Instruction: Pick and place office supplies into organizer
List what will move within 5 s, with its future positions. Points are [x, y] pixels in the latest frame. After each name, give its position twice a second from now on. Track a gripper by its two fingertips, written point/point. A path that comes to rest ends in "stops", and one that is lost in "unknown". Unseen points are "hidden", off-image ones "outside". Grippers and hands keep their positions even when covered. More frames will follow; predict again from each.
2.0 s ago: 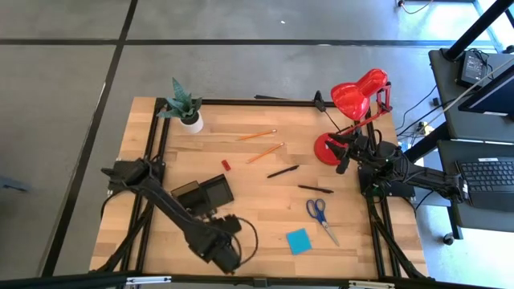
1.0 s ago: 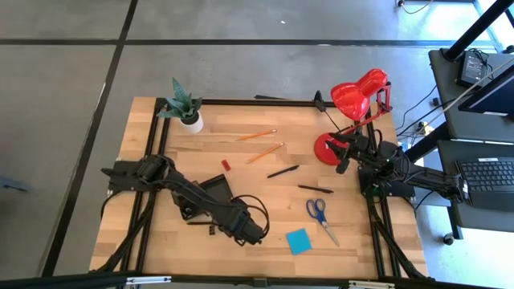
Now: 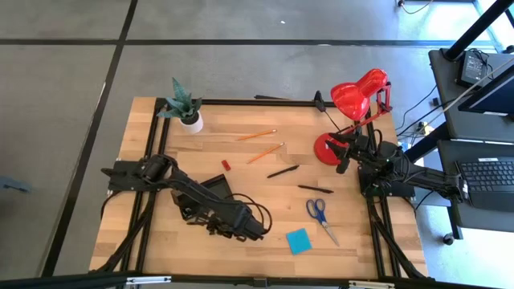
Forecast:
robot's left gripper: [214, 229]/[219, 231] [212, 228]/[217, 230] [212, 229]/[216, 231] [210, 230]/[215, 232] [211, 230]/[215, 231] [213, 231]/[213, 231] [215, 230]/[215, 230] [213, 227]/[213, 227] [218, 219]/[218, 219] [202, 204]/[202, 204] [198, 209]/[199, 209]

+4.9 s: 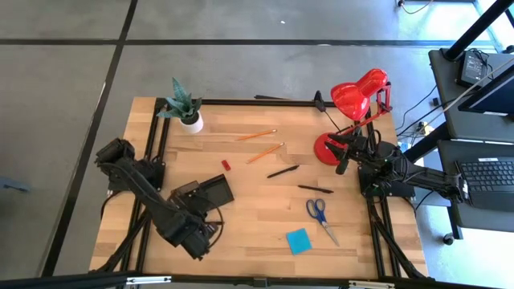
robot's left gripper: [202, 208]/[202, 208] [190, 214]/[190, 214] [189, 208]/[189, 208] [191, 206]/[191, 206] [191, 206]/[191, 206] [190, 207]/[190, 207] [190, 207]/[191, 208] [196, 212]/[199, 215] [234, 223]/[235, 228] [223, 225]/[225, 232] [219, 220]/[221, 227]

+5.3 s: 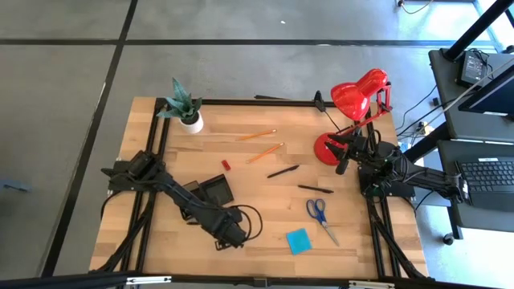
black pen: [206, 223] [203, 226] [202, 227] [216, 230] hidden [201, 201] [204, 197] [211, 196] [215, 196] stops
robot's left gripper: [220, 219]/[221, 226] [216, 221]/[218, 226] [217, 223]/[218, 225] [231, 224]/[232, 225] [231, 200]/[231, 201] [209, 189]/[210, 190] [207, 185]/[207, 185] [206, 186]/[206, 186] [208, 188]/[208, 189] [213, 194]/[213, 195] [214, 192]/[215, 192]

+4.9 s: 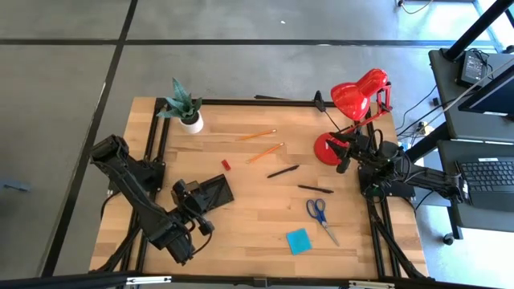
robot's left gripper: [213, 194]/[213, 194] [209, 183]/[209, 183] [203, 176]/[203, 177] [210, 182]/[210, 183] [211, 182]/[211, 182] [211, 182]/[211, 182] [212, 179]/[212, 180] [214, 175]/[213, 180] [226, 173]/[226, 181] [224, 180]/[228, 186] [219, 188]/[224, 193]

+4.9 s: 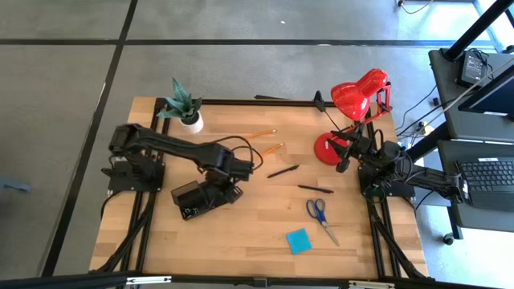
black pen: [215, 196] [215, 196] [215, 196] [215, 196] [215, 194] hidden hidden [229, 156] [206, 172] [196, 181] [194, 184]
robot's left gripper: [219, 188]/[224, 193] [210, 193]/[215, 198] [210, 192]/[215, 197] [212, 195]/[217, 199] [212, 196]/[215, 199] [207, 195]/[208, 196] [224, 187]/[225, 188] [225, 158]/[226, 160] [209, 172]/[210, 174] [200, 181]/[200, 182] [195, 185]/[195, 187]

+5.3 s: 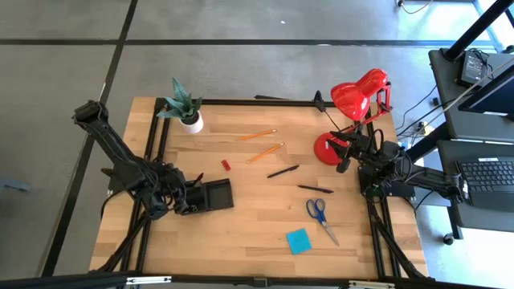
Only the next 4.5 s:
robot's left gripper: [194, 187]/[194, 188] [194, 186]/[195, 189] [195, 188]/[196, 192] [199, 172]/[200, 176] [215, 153]/[217, 161] [224, 144]/[225, 151] [235, 143]/[233, 151] [226, 153]/[223, 159] [228, 149]/[225, 155] [229, 149]/[227, 155]

